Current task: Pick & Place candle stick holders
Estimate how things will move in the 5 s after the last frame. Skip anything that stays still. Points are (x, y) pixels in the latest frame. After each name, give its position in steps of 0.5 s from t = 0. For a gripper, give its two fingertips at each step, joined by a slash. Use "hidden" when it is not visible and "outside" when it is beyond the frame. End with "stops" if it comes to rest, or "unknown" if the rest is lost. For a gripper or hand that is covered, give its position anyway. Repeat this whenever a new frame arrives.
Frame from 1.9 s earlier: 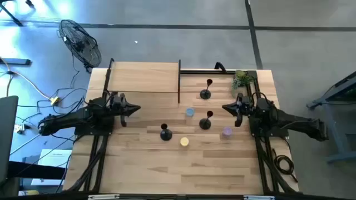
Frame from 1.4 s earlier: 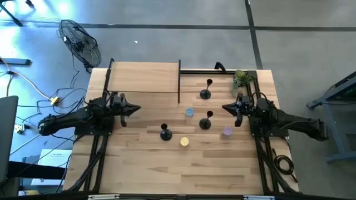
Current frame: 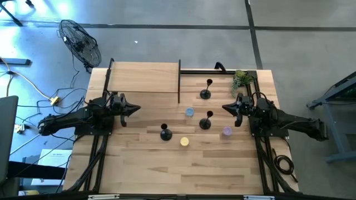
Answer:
robot's left gripper: (141, 108)/(141, 108) (139, 101)/(139, 101) (139, 101)/(139, 101) (139, 102)/(139, 102) (137, 98)/(137, 98) (126, 85)/(126, 86) (132, 75)/(133, 83) (133, 66)/(136, 75) (128, 60)/(133, 66) stops
robot's right gripper: (222, 106)/(222, 106) (222, 106)/(222, 106) (222, 106)/(222, 106) (222, 106)/(222, 106) (227, 96)/(227, 96) (235, 88)/(235, 86) (238, 86)/(240, 79) (228, 85)/(233, 77) (215, 79)/(221, 73) (208, 76)/(214, 72) (206, 78)/(213, 74)

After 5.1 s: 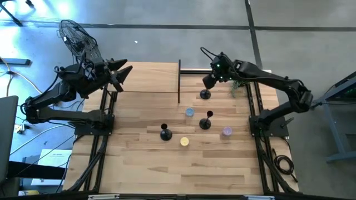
robot's left gripper: (129, 60)/(133, 66) (129, 61)/(134, 67) (133, 62)/(139, 68) stops
robot's right gripper: (206, 79)/(213, 75) (207, 83)/(214, 79) (206, 84)/(212, 80) (204, 87)/(210, 82) (205, 86)/(209, 82) (206, 85)/(209, 83) (210, 80)/(210, 80) (207, 76)/(209, 74) (207, 74)/(214, 69) (207, 78)/(214, 74) (207, 80)/(214, 76)

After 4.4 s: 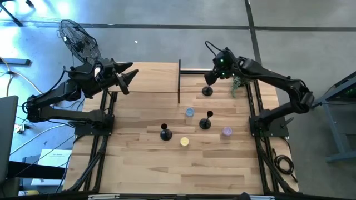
black candlestick holder: (209, 87) (209, 87) (209, 87) (209, 87) (209, 87) (209, 87) (206, 80) (197, 64) (188, 62) (179, 60) (174, 64)
robot's left gripper: (134, 63)/(139, 70) (134, 64)/(139, 70) (134, 64)/(139, 71) (134, 64)/(139, 71) (135, 65)/(140, 72) (135, 65)/(140, 72) (136, 66)/(141, 74) (147, 69)/(152, 77) (136, 64)/(141, 72) stops
robot's right gripper: (206, 76)/(213, 72) (207, 79)/(215, 75) (206, 81)/(214, 76) (207, 80)/(214, 76) (208, 81)/(211, 79) (208, 81)/(211, 79) (207, 73)/(210, 71) (207, 62)/(209, 58) (196, 49)/(199, 46) (181, 52)/(183, 48) (177, 59)/(179, 55)

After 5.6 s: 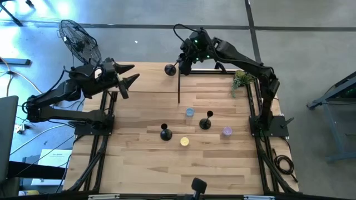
black candlestick holder: (175, 65) (171, 74) (166, 74) (167, 74) (167, 74) (166, 74) (159, 67) (137, 49) (117, 35) (116, 36) (114, 37)
robot's left gripper: (136, 66)/(141, 74) (148, 65)/(152, 74) (161, 69)/(162, 78) (170, 70)/(171, 78) (170, 73)/(170, 73) (170, 73)/(170, 73) (165, 68)/(166, 68) (139, 44)/(139, 44) (116, 32)/(116, 32) stops
robot's right gripper: (177, 61)/(178, 57) (172, 70)/(173, 66) (170, 71)/(171, 66) (170, 72)/(171, 67) (170, 71)/(171, 67) (168, 71)/(170, 59) (176, 62)/(182, 46) (178, 68)/(184, 52) (187, 68)/(192, 52) (188, 72)/(193, 57) (189, 72)/(194, 57)

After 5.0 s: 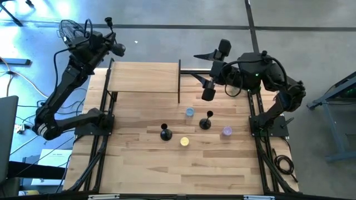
black candlestick holder: (114, 37) (116, 39) (121, 47) (124, 53) (136, 59) (152, 78) (152, 98) (132, 87) (108, 73) (109, 70) (113, 64)
robot's left gripper: (115, 33)/(116, 33) (117, 36)/(118, 36) (123, 44)/(123, 44) (123, 49)/(124, 49) (140, 53)/(140, 53) (155, 74)/(155, 74) (156, 98)/(156, 98) (129, 83)/(129, 83) (101, 60)/(101, 60) (109, 66)/(109, 66) (114, 60)/(114, 60)
robot's right gripper: (189, 72)/(194, 57) (189, 73)/(194, 58) (188, 75)/(193, 60) (189, 75)/(193, 60) (190, 75)/(194, 60) (189, 75)/(194, 60) (188, 80)/(191, 65) (188, 84)/(190, 69) stops

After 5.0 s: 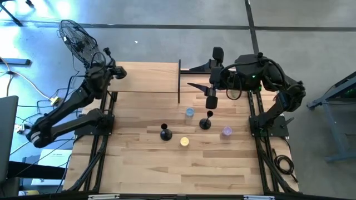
robot's left gripper: (114, 60)/(114, 60) (112, 55)/(112, 55) (112, 56)/(112, 56) (116, 59)/(116, 59) (117, 63)/(119, 63) (118, 62)/(120, 62) (118, 62)/(120, 62) (118, 63)/(120, 63) (118, 63)/(125, 65) (115, 63)/(124, 66) (112, 69)/(118, 76)
robot's right gripper: (188, 83)/(190, 71) (189, 82)/(191, 70) (189, 78)/(191, 66) (189, 78)/(191, 66) (189, 78)/(191, 66) (189, 75)/(191, 63) (189, 75)/(191, 64) (189, 75)/(191, 64) (189, 76)/(191, 64) (189, 77)/(191, 65) (188, 80)/(190, 68)

